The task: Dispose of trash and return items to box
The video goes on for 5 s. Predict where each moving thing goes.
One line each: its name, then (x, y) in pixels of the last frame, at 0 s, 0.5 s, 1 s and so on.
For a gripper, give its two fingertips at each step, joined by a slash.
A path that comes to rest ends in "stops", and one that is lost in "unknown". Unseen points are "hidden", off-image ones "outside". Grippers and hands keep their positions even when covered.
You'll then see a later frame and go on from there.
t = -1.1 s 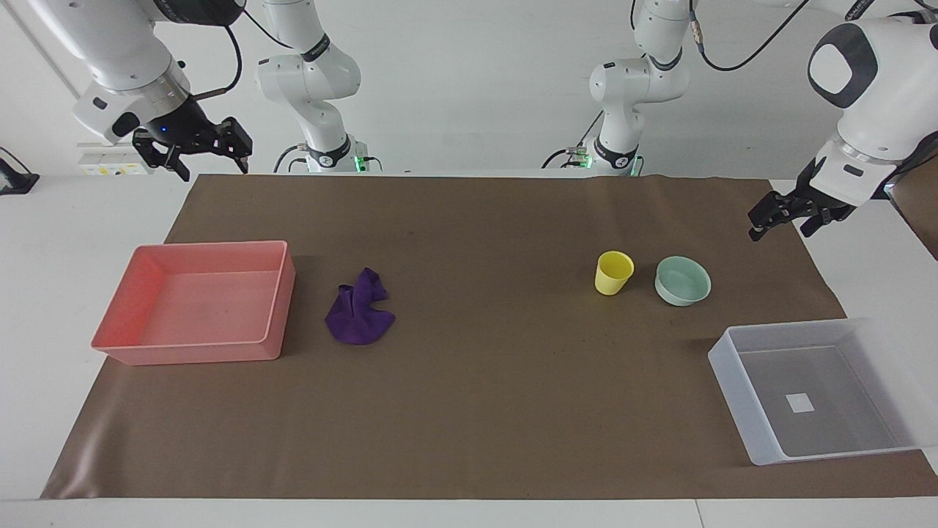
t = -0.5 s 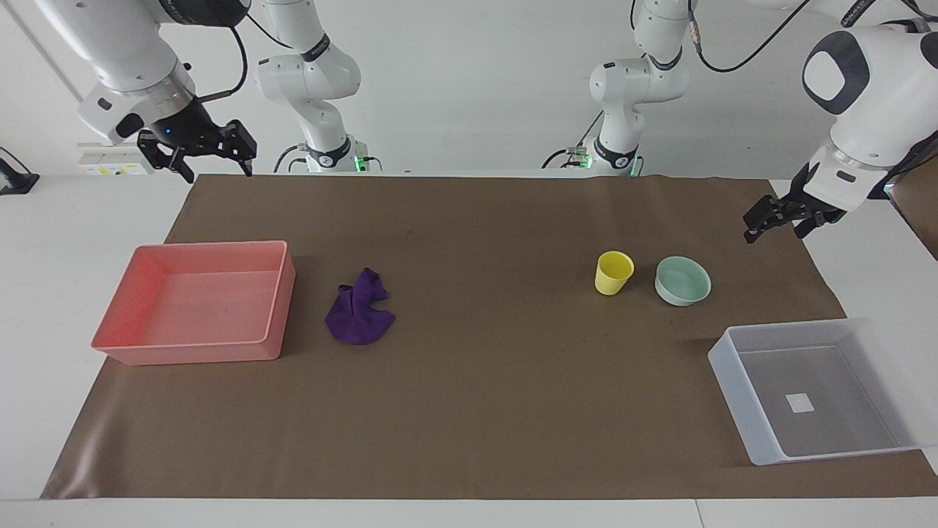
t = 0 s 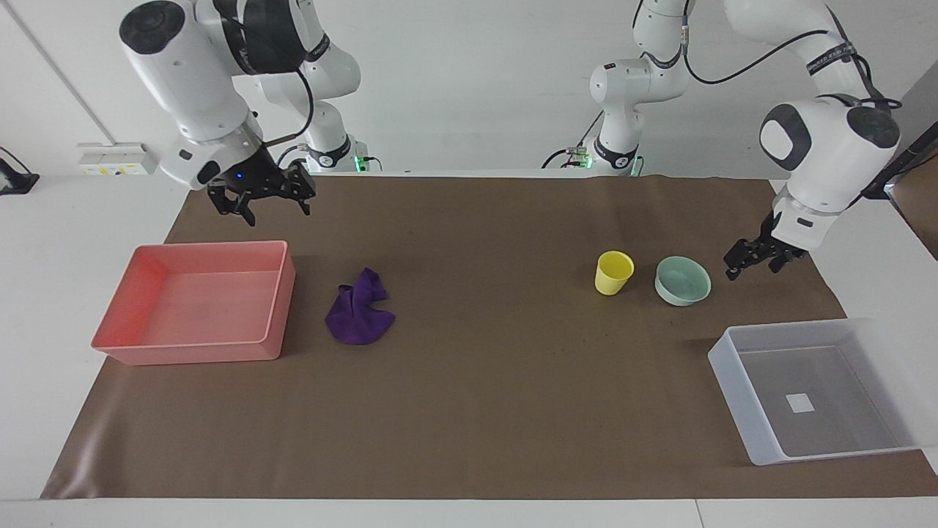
purple cloth: (359, 311) (359, 311) (359, 311) (360, 310) (363, 305) (334, 283) (244, 264) (215, 275) (220, 286) (229, 297) (234, 305)
pale green bowl: (683, 280) (683, 280) (681, 282) (700, 289) (760, 300) (793, 378) (799, 399) (793, 405) stops
robot's left gripper: (732, 278)/(771, 270) (698, 284)/(732, 277) (687, 289)/(709, 284) (702, 275)/(703, 274) (774, 291)/(775, 291) (819, 369)/(820, 368) (814, 386)/(825, 377) (763, 296)/(799, 282) (638, 277)/(673, 267) (628, 271)/(656, 262) (628, 274)/(630, 273)
robot's right gripper: (258, 225)/(308, 215) (338, 282)/(381, 274) (336, 302)/(375, 296) (347, 313)/(365, 311) (353, 305)/(358, 304) (329, 284)/(335, 284) (233, 263)/(239, 262) (203, 276)/(209, 275) (213, 287)/(220, 286) (199, 287)/(235, 284) (243, 261)/(287, 257)

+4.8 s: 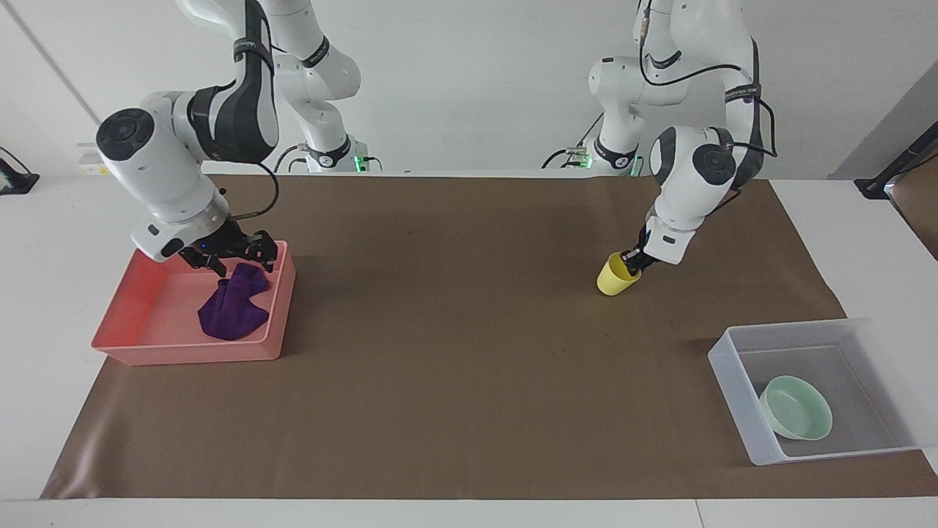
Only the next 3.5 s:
yellow cup: (617, 274) (644, 285) (826, 348) (816, 386) (812, 393) stops
robot's left gripper: (631, 274)/(638, 272) (660, 277)/(661, 276) (842, 334)/(843, 333) (826, 374)/(827, 373) (825, 383)/(828, 377) (804, 353)/(829, 328) (706, 254)/(744, 243) (754, 218)/(800, 209)
robot's right gripper: (226, 273)/(269, 268) (246, 222)/(294, 217) (234, 195)/(287, 190) (234, 195)/(287, 189) (225, 173)/(280, 167) stops

